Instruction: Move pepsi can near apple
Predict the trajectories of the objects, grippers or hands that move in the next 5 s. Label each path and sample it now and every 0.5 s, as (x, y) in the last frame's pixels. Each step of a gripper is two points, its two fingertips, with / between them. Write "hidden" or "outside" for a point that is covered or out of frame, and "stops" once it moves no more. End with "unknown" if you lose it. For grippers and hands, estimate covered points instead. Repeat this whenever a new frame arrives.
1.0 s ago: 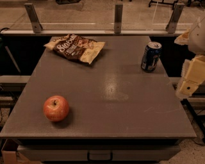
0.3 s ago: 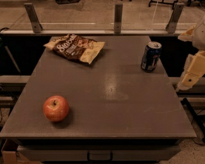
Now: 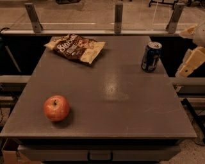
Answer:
blue pepsi can: (151, 57) (151, 57) (151, 57) (151, 57) (150, 57) (151, 50) (154, 41) (143, 44) (120, 48) (100, 55) (87, 62)
robot gripper: (177, 76)/(180, 35) (170, 73)/(174, 37) (161, 69)/(168, 37) (153, 66)/(159, 42) (144, 63)/(150, 47) (144, 54)/(149, 40) (148, 43)/(152, 31) (136, 46)/(141, 34) (114, 50)/(119, 37) (92, 57)/(98, 44) (78, 64)/(85, 51)

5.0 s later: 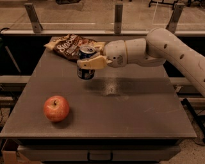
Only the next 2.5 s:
blue pepsi can: (87, 62) (84, 71) (82, 79) (81, 82) stops
robot gripper: (78, 64)/(85, 51) (75, 73)/(82, 59) (72, 81)/(79, 67) (72, 87)/(78, 69) (77, 95)/(80, 67) (81, 100)/(83, 66)

